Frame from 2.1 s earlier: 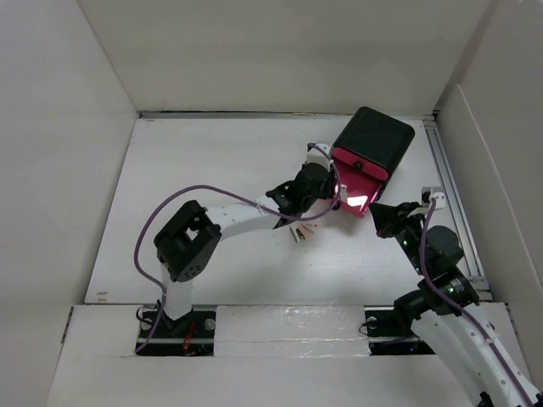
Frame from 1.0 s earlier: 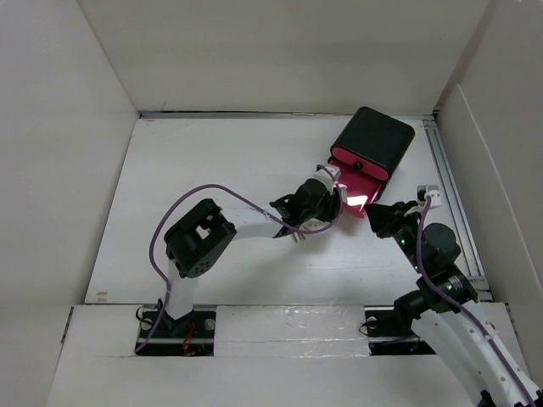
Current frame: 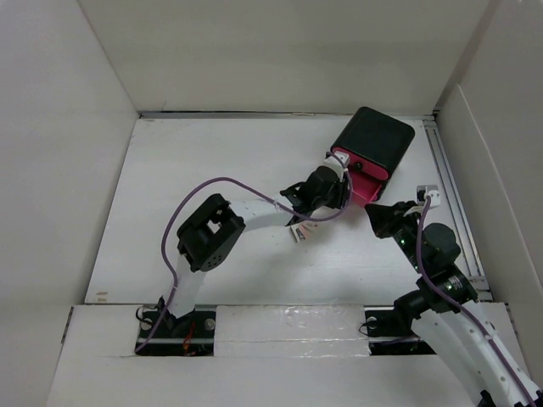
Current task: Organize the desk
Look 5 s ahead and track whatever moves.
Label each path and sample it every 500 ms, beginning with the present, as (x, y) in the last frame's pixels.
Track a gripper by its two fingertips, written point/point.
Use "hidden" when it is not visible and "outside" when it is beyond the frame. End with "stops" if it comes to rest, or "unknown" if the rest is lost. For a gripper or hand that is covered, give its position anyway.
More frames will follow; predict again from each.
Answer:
pink drawer with black knob: (354, 182) (358, 176) (358, 176) (359, 176) (359, 176) (359, 175) stops
pink drawer with black knob: hidden (356, 186) (356, 186) (356, 186) (356, 186) (356, 185) (355, 184) (353, 187) (347, 194) stops
robot's left gripper: (340, 193)/(347, 195) (350, 180)/(357, 182) (347, 174)/(363, 178) (334, 186)/(344, 189) (347, 188)/(358, 192) (346, 188)/(359, 192) (350, 186)/(356, 188) (341, 198)/(347, 201) (331, 210)/(336, 212) (321, 209)/(337, 216) (297, 194)/(318, 198)

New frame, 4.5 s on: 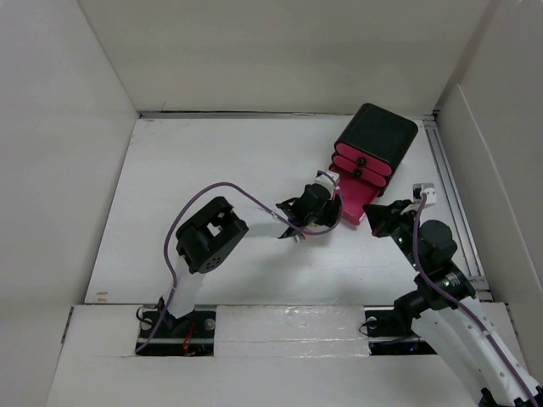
pink and white mini stapler: (300, 232) (300, 232) hidden hidden hidden hidden hidden hidden (342, 200) stops
robot's left gripper: (320, 209)/(337, 216) (297, 194)/(318, 198) (275, 221)/(297, 221) (289, 227)/(309, 228) (292, 230)/(300, 230) (296, 215)/(305, 215) (348, 169)/(356, 170) (341, 184)/(353, 186) (318, 195)/(329, 196) (304, 221)/(319, 222) (308, 217)/(323, 218)
robot's right gripper: (364, 204)/(364, 204) (359, 205)/(359, 205) (337, 202)/(339, 201) (338, 203)/(340, 202) (337, 203)/(338, 203) (344, 200)/(346, 200) (357, 198)/(359, 198) (361, 198)/(362, 197) (358, 198)/(360, 198) (353, 200)/(356, 200) (350, 200)/(353, 200)

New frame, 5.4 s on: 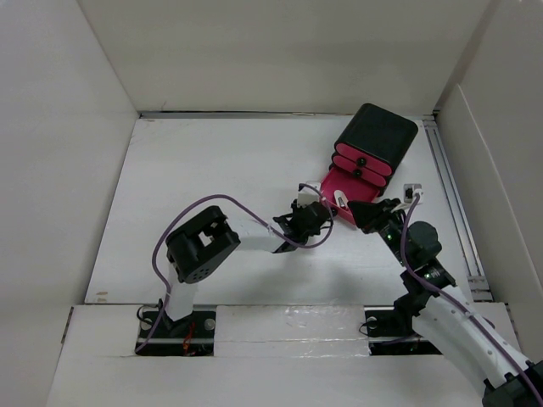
robot's left gripper: (306, 219)/(314, 220) (300, 218)/(318, 222) (311, 214)/(327, 218) (308, 215)/(321, 220) (303, 217)/(316, 224) (304, 224)/(322, 232) (304, 219)/(325, 228) (307, 218)/(320, 224) (329, 186)/(344, 190) (317, 200)/(333, 205) (324, 213)/(335, 217)
robot's right gripper: (349, 201)/(351, 201) (348, 201)/(351, 201) (348, 201)/(350, 201) (348, 201)/(350, 201) (348, 201)/(350, 201) (347, 201)/(350, 201) (347, 201)/(350, 201) (348, 201)/(351, 200) (360, 199)/(362, 199) (361, 200)/(364, 200) (355, 201)/(358, 202)

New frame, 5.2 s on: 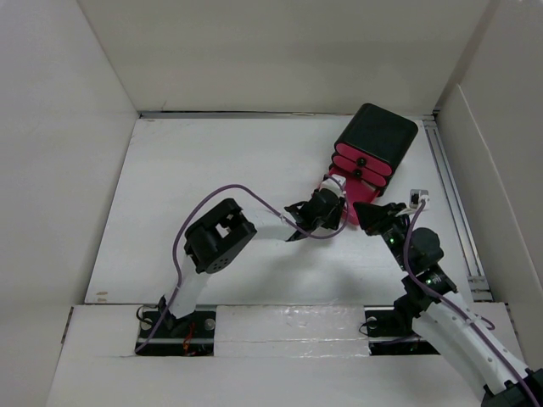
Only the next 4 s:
pink drawer with black knob: (345, 196) (345, 196) (349, 192) (353, 186) (356, 182) stops
robot's left gripper: (327, 212)/(339, 217) (330, 211)/(337, 213) (337, 205)/(344, 208) (346, 194)/(354, 197) (343, 190)/(362, 194) (343, 185)/(368, 190) (325, 196)/(352, 202) (279, 201)/(309, 203) (225, 217)/(249, 209)
robot's right gripper: (354, 202)/(357, 202) (354, 202)/(357, 202) (355, 201)/(358, 201) (358, 200)/(360, 200) (358, 200)/(360, 200) (357, 201)/(359, 201) (357, 201)/(359, 201) (357, 199)/(365, 199) (352, 199)/(371, 199)

